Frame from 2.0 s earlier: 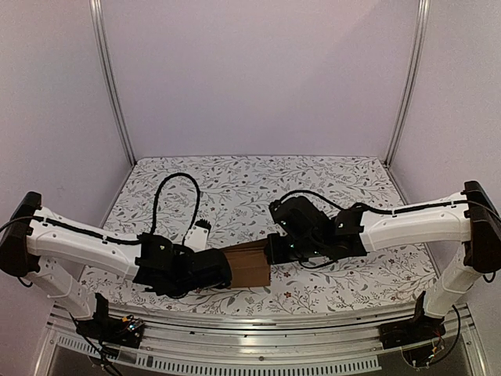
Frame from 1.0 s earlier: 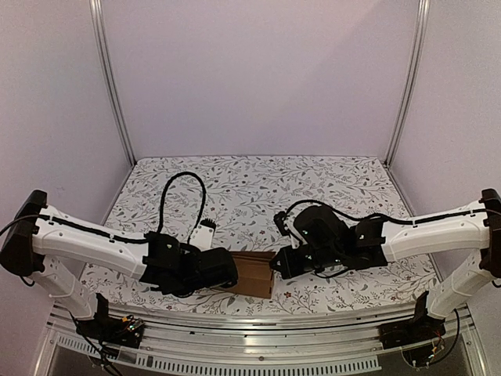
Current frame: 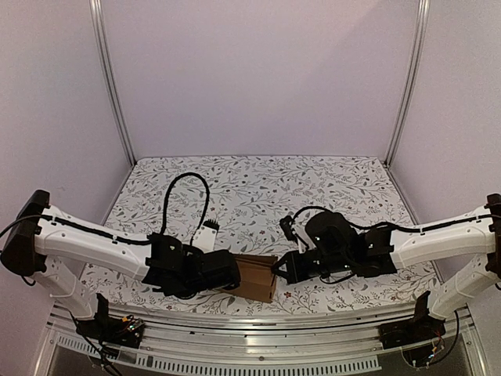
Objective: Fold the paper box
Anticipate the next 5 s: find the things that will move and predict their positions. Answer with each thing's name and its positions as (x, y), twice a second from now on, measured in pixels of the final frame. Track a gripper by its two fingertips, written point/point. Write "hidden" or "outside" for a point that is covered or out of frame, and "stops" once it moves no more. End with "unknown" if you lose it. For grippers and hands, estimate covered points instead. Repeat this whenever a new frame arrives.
brown cardboard box: (243, 276) (245, 279) (246, 282) (247, 284) (247, 286) (247, 287) (254, 275) (265, 274) (271, 278) (274, 280) (278, 281)
robot's left gripper: (205, 261)/(206, 261) (209, 262)/(209, 262) (209, 262)/(209, 262) (211, 262)/(212, 263) (211, 263)/(211, 263) (211, 264)/(211, 264) (217, 266)/(217, 266) (226, 264)/(227, 264) (233, 264)/(234, 264) (240, 265)/(241, 265) (242, 265)/(242, 265)
robot's right gripper: (271, 271)/(271, 271) (275, 277)/(275, 277) (275, 280)/(275, 280) (276, 286)/(276, 286) (273, 292)/(273, 292) (275, 287)/(275, 287) (284, 261)/(284, 261) (293, 264)/(293, 264) (301, 273)/(301, 273) (300, 283)/(313, 274) (307, 259)/(325, 249)

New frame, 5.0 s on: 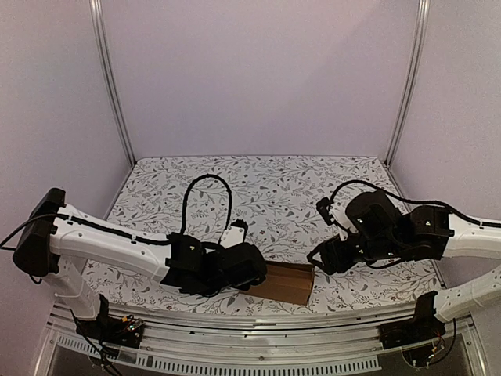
brown cardboard box: (278, 281) (277, 280) (275, 276) (271, 273) (269, 273) (265, 276) (264, 277) (267, 276) (270, 275) (272, 273) (272, 271)
robot's left gripper: (242, 265)/(242, 265) (241, 265)/(241, 265) (238, 264)/(238, 264) (233, 263)/(234, 263) (231, 263)/(232, 263) (230, 263)/(230, 263) (229, 264)/(229, 264) (229, 265)/(230, 265) (231, 264)/(231, 264) stops
robot's right gripper: (308, 259)/(326, 248) (305, 271)/(321, 261) (303, 260)/(313, 256) (302, 256)/(306, 255) (304, 257)/(304, 256) (302, 263)/(302, 263) (300, 266)/(300, 266) (299, 267)/(300, 266) (288, 271)/(308, 266) (310, 236)/(312, 235) (285, 251)/(285, 251)

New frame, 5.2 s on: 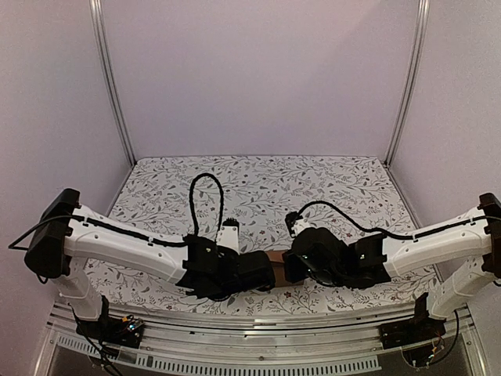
robot's left gripper: (235, 263)/(236, 263) (218, 271)/(241, 276) (229, 279)/(244, 287) (246, 268)/(246, 268) (233, 304)/(233, 304) (239, 278)/(239, 278) (237, 263)/(237, 263) (244, 273)/(244, 273) stops
robot's right gripper: (283, 257)/(284, 257) (283, 257)/(283, 257) (282, 257)/(282, 257) (282, 257)/(282, 257) (281, 257)/(281, 257) (281, 257)/(282, 257) (281, 257)/(281, 257) (282, 258)/(282, 258) (288, 249)/(288, 249) (294, 235)/(294, 235) (295, 249)/(295, 249)

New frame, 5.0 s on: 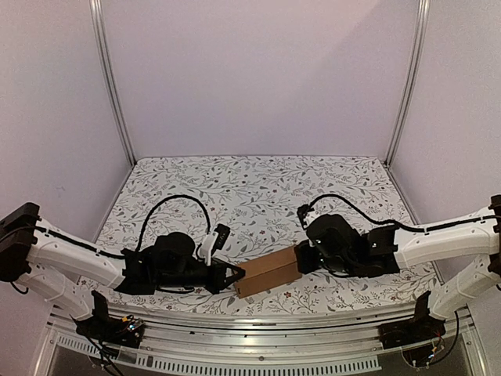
robot's left gripper: (243, 273)/(243, 273) (243, 273)/(243, 273) (243, 273)/(243, 273) (242, 273)/(242, 273) (231, 267)/(231, 267) (236, 275)/(236, 275) (241, 276)/(241, 276) (229, 252)/(240, 258) (220, 231)/(247, 241) (239, 250)/(254, 254) (253, 251)/(255, 251)
robot's right gripper: (296, 249)/(296, 249) (298, 249)/(298, 249) (298, 248)/(298, 248) (281, 254)/(281, 254) (278, 254)/(278, 254) (278, 254)/(278, 254) (278, 254)/(278, 254) (294, 244)/(294, 244) (318, 271)/(318, 271) (301, 280)/(301, 280) (280, 278)/(280, 278)

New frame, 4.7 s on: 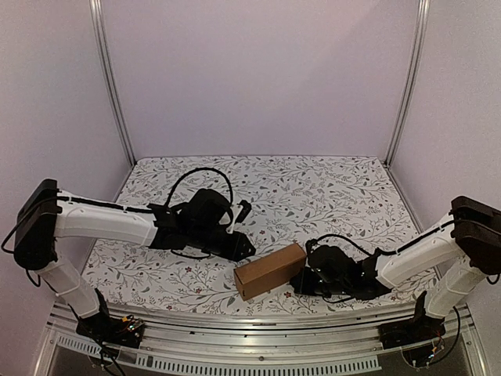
brown cardboard box: (270, 271) (258, 269) (250, 255) (259, 252) (267, 261) (267, 261) (261, 261) (250, 258) (251, 251) (252, 244) (254, 240)
robot's left gripper: (249, 250)/(254, 251) (255, 253)/(256, 253) (254, 241)/(254, 241) (257, 238)/(257, 238) (252, 244)/(252, 244) (235, 237)/(236, 237) (214, 232)/(214, 232) (195, 225)/(195, 225) (186, 223)/(186, 223) (195, 240)/(195, 240) (220, 262)/(220, 262)
robot's right gripper: (291, 281)/(291, 281) (267, 273)/(267, 273) (257, 260)/(257, 260) (267, 255)/(267, 255) (288, 255)/(288, 255) (309, 250)/(309, 250) (286, 279)/(286, 279) (240, 263)/(240, 263) (235, 241)/(235, 241) (261, 236)/(261, 236) (295, 233)/(295, 232)

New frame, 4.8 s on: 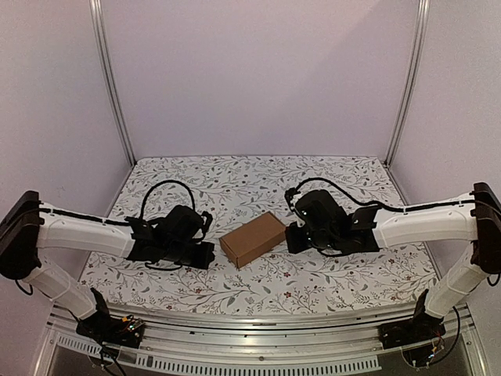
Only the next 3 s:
brown cardboard box: (253, 240) (263, 234) (282, 222) stops
robot's left gripper: (213, 258)/(213, 258) (234, 248)/(234, 248) (246, 221)/(246, 221) (210, 177)/(238, 182) (159, 159)/(192, 165) (146, 167)/(176, 181) unknown
robot's right gripper: (287, 232)/(287, 232) (306, 233)/(307, 233) (318, 233)/(326, 230) (311, 224)/(343, 214) (332, 187)/(368, 180) (358, 170)/(396, 164) unknown

